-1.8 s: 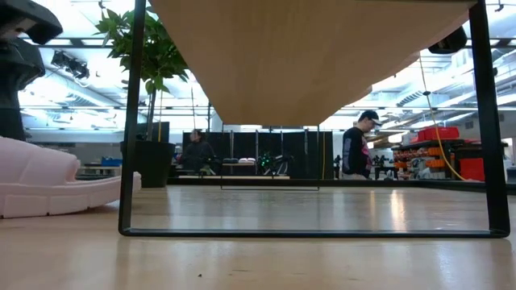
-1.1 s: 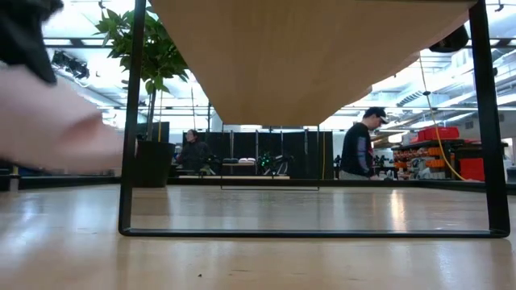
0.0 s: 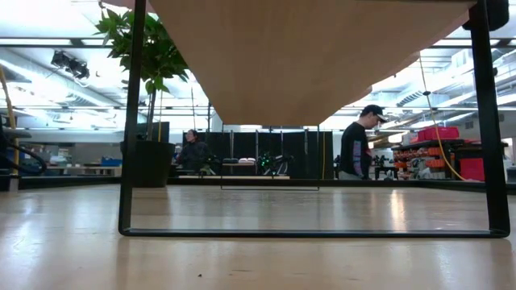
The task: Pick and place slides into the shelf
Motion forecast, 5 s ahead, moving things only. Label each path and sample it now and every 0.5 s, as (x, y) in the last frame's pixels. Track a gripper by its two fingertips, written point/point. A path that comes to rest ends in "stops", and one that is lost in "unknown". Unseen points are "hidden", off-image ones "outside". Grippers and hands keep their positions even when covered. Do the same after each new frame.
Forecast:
wooden shelf with black metal legs: (290, 101) (290, 101) (290, 101) (290, 101) (292, 100) (291, 100) (288, 99) (285, 98) (285, 98) (280, 98) (278, 98)

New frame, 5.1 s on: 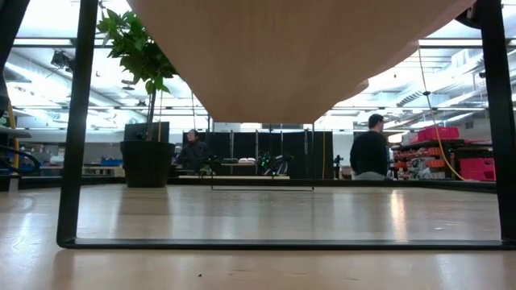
pink slide sandal: (378, 46) (383, 44) (388, 42) (391, 40) (391, 40) (391, 40) (389, 38) stops

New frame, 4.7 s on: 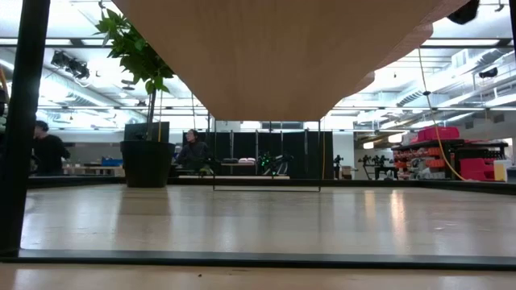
pink slide sandal: (389, 35) (389, 35) (389, 35) (389, 35) (388, 35) (388, 33) (388, 32) (390, 26) (396, 22) (401, 19) (407, 16)
pink slide sandal: (346, 76) (346, 76) (346, 76) (346, 76) (346, 75) (345, 75) (344, 74) (345, 72) (349, 70) (353, 69) (358, 68)

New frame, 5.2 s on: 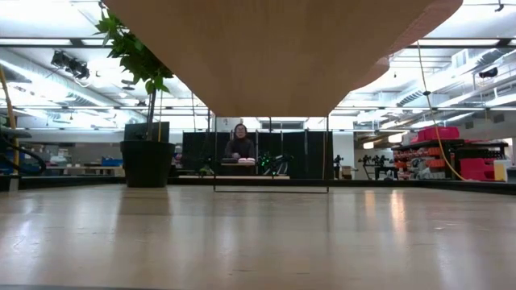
pink slide sandal: (410, 15) (410, 15) (410, 15) (410, 15) (410, 15) (405, 12) (403, 10) (402, 10) (397, 14) (395, 12) (393, 10)
pink slide sandal: (360, 67) (360, 67) (360, 67) (360, 67) (360, 67) (356, 65) (354, 64) (353, 64) (349, 67) stops
wooden shelf with black metal legs: (279, 88) (279, 88) (279, 88) (279, 88) (279, 87) (271, 86) (268, 85) (268, 85) (267, 86) (264, 86) (261, 85)

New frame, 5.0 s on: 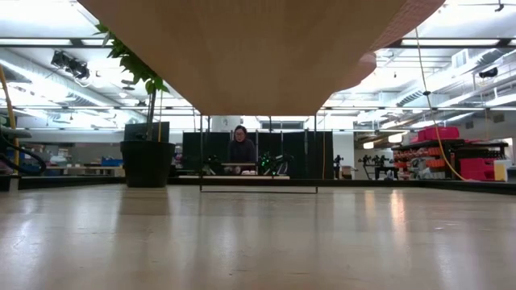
pink slide sandal: hidden hidden hidden hidden hidden hidden hidden hidden (351, 56) (339, 66) (335, 71)
pink slide sandal: (393, 10) (392, 11) (387, 14) (388, 14) (385, 13) (381, 13) (381, 13) (380, 12) (379, 10) (370, 8) (363, 7)
pink slide sandal: (347, 65) (345, 66) (343, 68) (343, 68) (341, 68) (338, 68) (338, 68) (337, 67) (335, 65) (327, 64) (324, 62)
wooden shelf with black metal legs: (261, 85) (260, 85) (260, 87) (261, 87) (258, 87) (255, 87) (255, 87) (252, 86) (248, 85) (239, 84) (231, 82)
right gripper: outside outside outside outside outside (316, 68)/(324, 58) (325, 59)/(333, 50) (334, 54)/(341, 45) (339, 56)/(343, 48) (327, 64)/(332, 56) (324, 68)/(328, 60)

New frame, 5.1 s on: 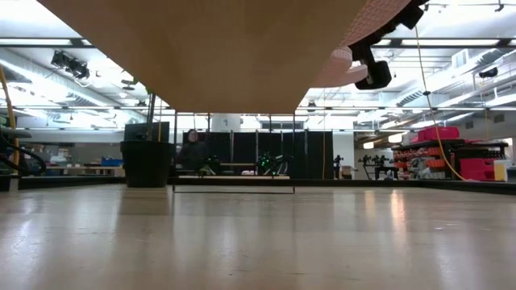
pink slide sandal: (361, 6) (361, 6) (361, 6) (361, 6) (361, 6) (359, 6) (353, 4) stops
wooden shelf with black metal legs: (229, 82) (229, 82) (229, 82) (229, 82) (229, 82) (226, 81) (221, 79) stops
right gripper: (322, 69)/(327, 61) (319, 56)/(324, 48) (314, 51)/(318, 42) (304, 53)/(309, 45) (296, 56)/(301, 48) (291, 63)/(296, 54) (289, 70)/(294, 61) (290, 71)/(299, 58) (292, 69)/(305, 50) outside outside

